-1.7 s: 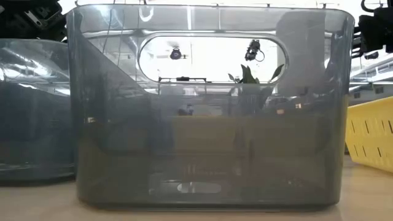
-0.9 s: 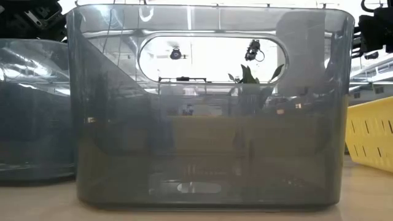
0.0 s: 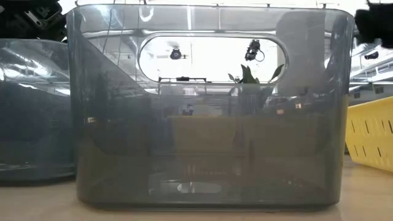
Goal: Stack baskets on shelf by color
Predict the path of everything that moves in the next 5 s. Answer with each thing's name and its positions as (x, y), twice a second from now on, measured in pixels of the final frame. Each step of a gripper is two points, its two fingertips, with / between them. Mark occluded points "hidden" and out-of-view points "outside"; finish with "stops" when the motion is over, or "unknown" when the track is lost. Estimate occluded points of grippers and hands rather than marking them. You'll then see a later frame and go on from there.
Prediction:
yellow slotted basket: (382, 134) (382, 134) (382, 134) (382, 134) (382, 134) (382, 134) (382, 134) (382, 134) (381, 134) (377, 135) (366, 89)
robot's right gripper: (366, 7)/(353, 11) outside outside/(312, 6) (317, 28)/(310, 35) (390, 58)/(369, 65) outside outside outside outside outside outside

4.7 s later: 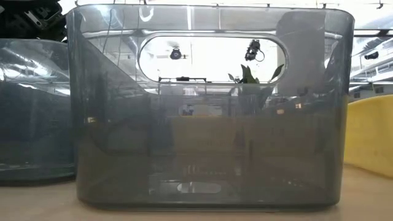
yellow slotted basket: (375, 135) (361, 58) (312, 34) (284, 52) (279, 91) (279, 116) (279, 125) (280, 130) stops
robot's right gripper: outside outside outside (273, 41)/(273, 41) (271, 81)/(271, 81) (279, 110)/(279, 110) (278, 111)/(279, 111) (270, 112)/(273, 112) (262, 99)/(265, 101) (230, 90)/(234, 92) (207, 97)/(209, 98)

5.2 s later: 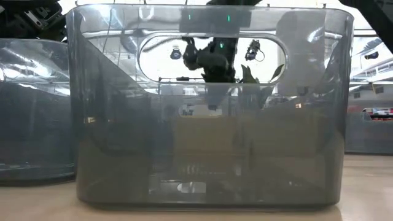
yellow slotted basket: (204, 135) (204, 135) (200, 135) (206, 117) (217, 92) (243, 55) (256, 81) (270, 108) (279, 124) stops
robot's right gripper: (210, 109)/(212, 110) (204, 124)/(206, 125) (204, 132)/(204, 132) (208, 120)/(208, 120) (218, 82)/(218, 82) (247, 51)/(247, 51) (276, 80)/(276, 80) (280, 99)/(280, 99) (277, 105)/(280, 108) (269, 98)/(272, 103) (272, 83)/(272, 88)

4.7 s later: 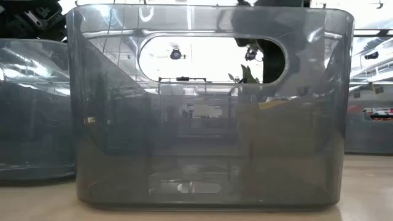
yellow slotted basket: (280, 131) (280, 131) (280, 131) (280, 131) (266, 120) (242, 103) (220, 92) (214, 105) (215, 111) stops
yellow slotted basket: (279, 124) (279, 124) (279, 124) (279, 125) (265, 116) (242, 98) (220, 88) (214, 103) (215, 109) stops
yellow slotted basket: (281, 134) (281, 134) (281, 134) (281, 134) (266, 124) (242, 107) (219, 96) (214, 109) (215, 114) stops
robot's right gripper: (265, 92)/(268, 97) (276, 89)/(275, 93) (282, 117)/(279, 116) (287, 135)/(286, 133) (293, 127)/(293, 127) (253, 81)/(252, 81) (225, 94)/(225, 94) (218, 110)/(218, 110) (220, 112)/(220, 112) (222, 111)/(221, 109) (211, 80)/(213, 80)

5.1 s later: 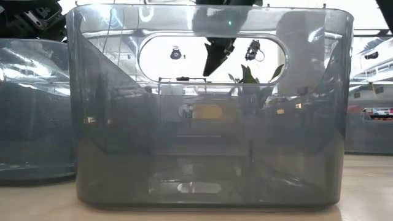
translucent gray bin: (209, 107) (209, 107) (209, 107) (209, 107) (209, 107) (214, 107) (237, 108) (270, 81) (310, 35) (338, 46) (357, 76)
robot's right gripper: (203, 75)/(205, 76) (189, 51)/(192, 61) outside/(183, 3) outside/(152, 29) outside/(168, 25) (187, 72)/(193, 94) (222, 132)/(221, 133) (272, 69)/(272, 69) (317, 35)/(317, 35) (352, 34)/(352, 34) (367, 75)/(367, 75)

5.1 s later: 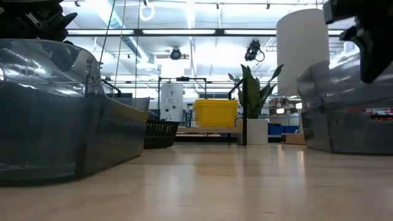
translucent gray bin: (356, 85) (356, 111) (355, 115) stops
translucent gray bin: (52, 114) (52, 114) (52, 114) (52, 114) (52, 114) (52, 114) (52, 114) (50, 116) (70, 74) (164, 43) (261, 17)
robot's right gripper: (368, 83)/(368, 83) (371, 95)/(371, 95) (359, 83)/(353, 88) (331, 55)/(326, 63) (218, 33)/(218, 42) outside/(55, 0) outside outside (38, 44)/(38, 44) outside outside

